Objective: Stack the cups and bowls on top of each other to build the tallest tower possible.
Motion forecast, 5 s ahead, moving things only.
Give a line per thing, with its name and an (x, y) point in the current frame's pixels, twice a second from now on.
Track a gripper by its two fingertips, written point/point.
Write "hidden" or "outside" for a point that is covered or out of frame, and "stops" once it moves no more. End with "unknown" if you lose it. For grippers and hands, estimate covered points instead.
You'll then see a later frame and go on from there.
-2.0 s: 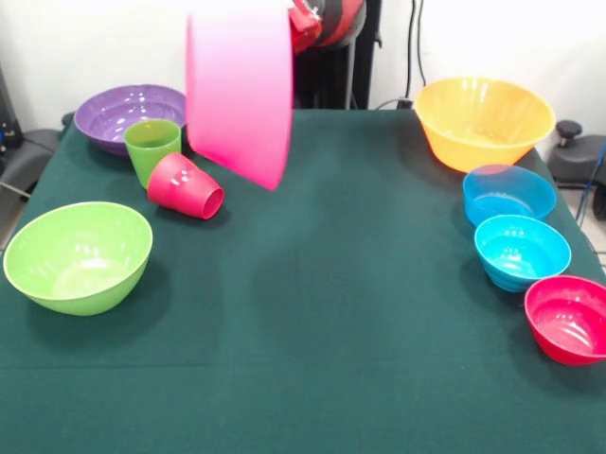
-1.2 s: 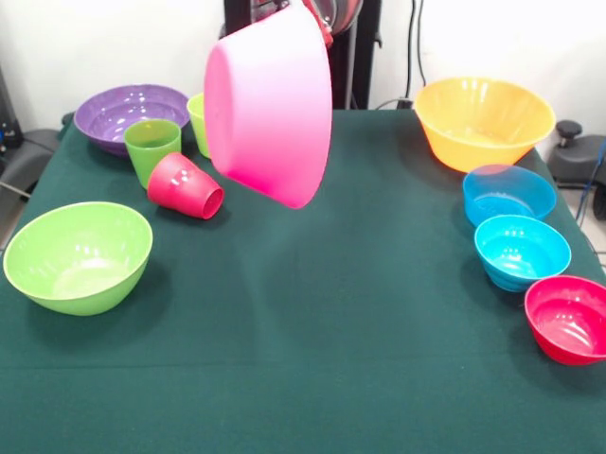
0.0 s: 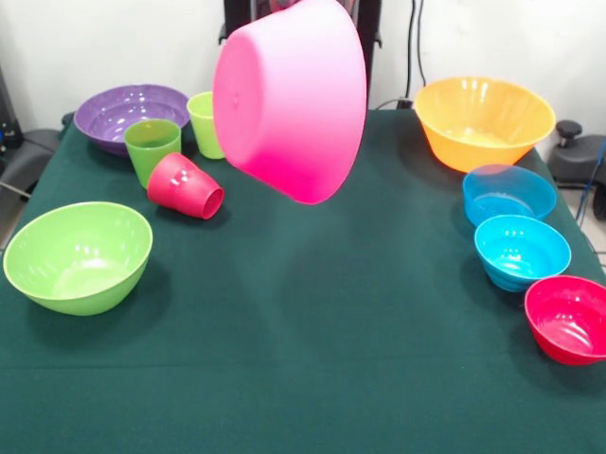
large pink bowl: (292, 100) (284, 100) (301, 33) (279, 14) (242, 24) (253, 18) (261, 12) (250, 23) (232, 33) (225, 40) (233, 44)
gripper: (289, 7)/(289, 7) (286, 7)/(286, 7) outside outside outside outside outside outside outside outside outside

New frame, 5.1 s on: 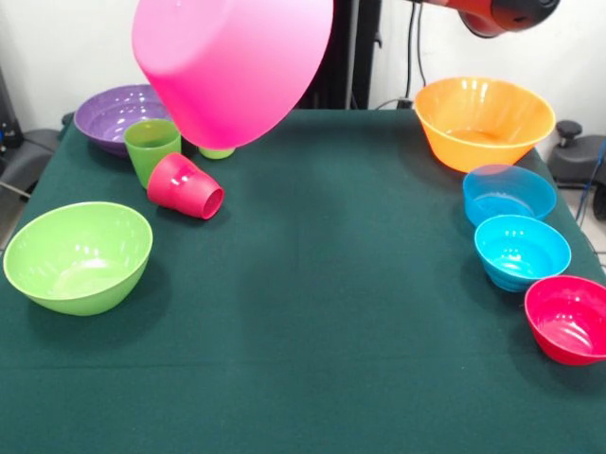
large pink bowl: (234, 44) (237, 35) (234, 32) (257, 46) (321, 144) (390, 205) (366, 210) (384, 203) (374, 207) stops
nested pink cups: (185, 186) (185, 186) (185, 186) (185, 186) (160, 191) (83, 178) (15, 182) hidden hidden hidden hidden
small cyan bowl: (522, 253) (522, 253) (522, 253) (522, 253) (522, 253) (546, 253) stops
gripper: outside outside outside outside outside outside outside (233, 48)/(228, 2) (238, 91)/(226, 51) (246, 126)/(228, 92) (253, 145)/(232, 116)

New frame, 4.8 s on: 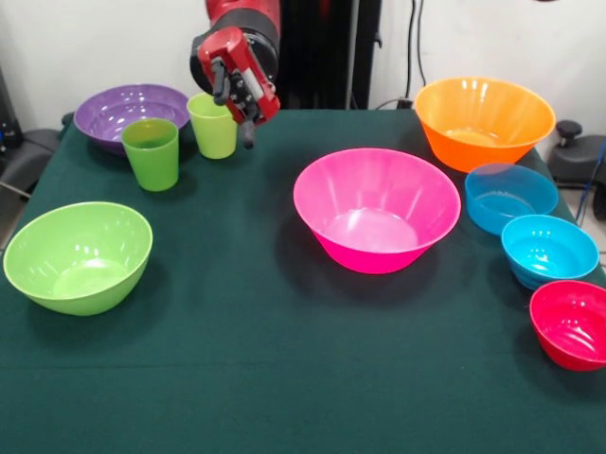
large pink bowl: (377, 209) (377, 209) (377, 209) (377, 209) (377, 209) (377, 209) (377, 209) (376, 208) (367, 201) (361, 195) (362, 192)
gripper: (248, 137)/(229, 105) (259, 153)/(237, 127) (270, 170)/(245, 149) (282, 168)/(255, 152) (297, 166)/(268, 156) (308, 184)/(278, 180) (320, 203)/(289, 203) (320, 217)/(290, 219) (315, 227)/(285, 231) (319, 233)/(290, 237) (324, 233)/(294, 238)

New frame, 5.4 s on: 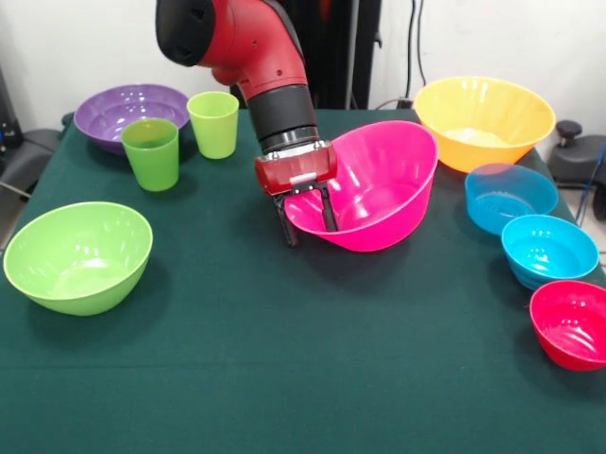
large pink bowl: (364, 187) (363, 187) (365, 192) (371, 199) (377, 213) (377, 222) (367, 212) (346, 187) (321, 141) (329, 82) (315, 53)
gripper: (330, 232)/(301, 240) (330, 233)/(300, 241) (328, 233)/(303, 240) (327, 234)/(307, 239) (323, 234)/(310, 238) (312, 224)/(311, 225) (300, 213)/(300, 213) (282, 178)/(282, 178) (264, 116)/(264, 116) (254, 25)/(254, 25) outside

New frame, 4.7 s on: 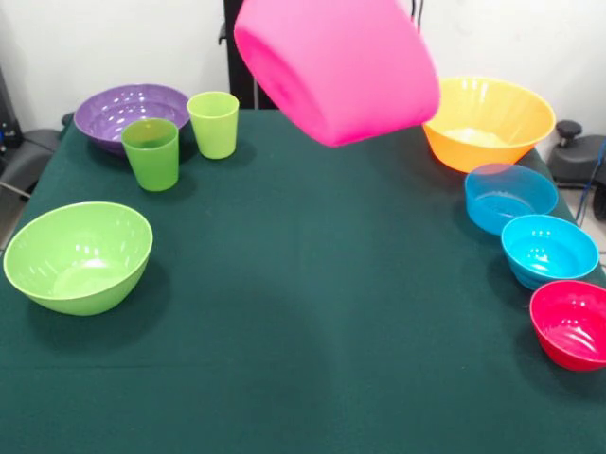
large pink bowl: (338, 59) (300, 49) (270, 45) (254, 49) (240, 54) (223, 60) (216, 54) (227, 48) (254, 43) (253, 35) (244, 17)

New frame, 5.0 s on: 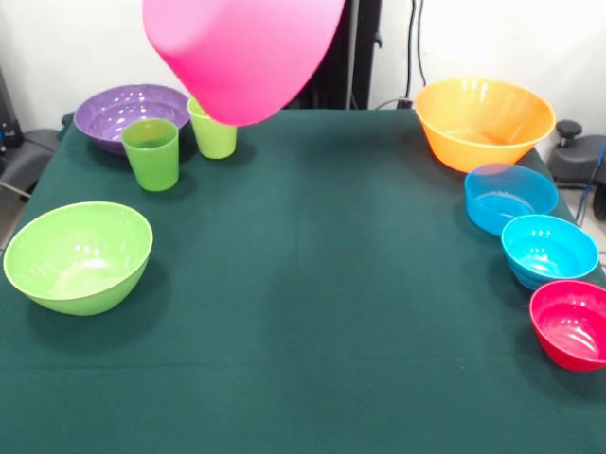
large pink bowl: (244, 17) (217, 8) (196, 3) (200, 4) (192, 18) (176, 47) (186, 48) (203, 28) (207, 10) (203, 1) (207, 0)

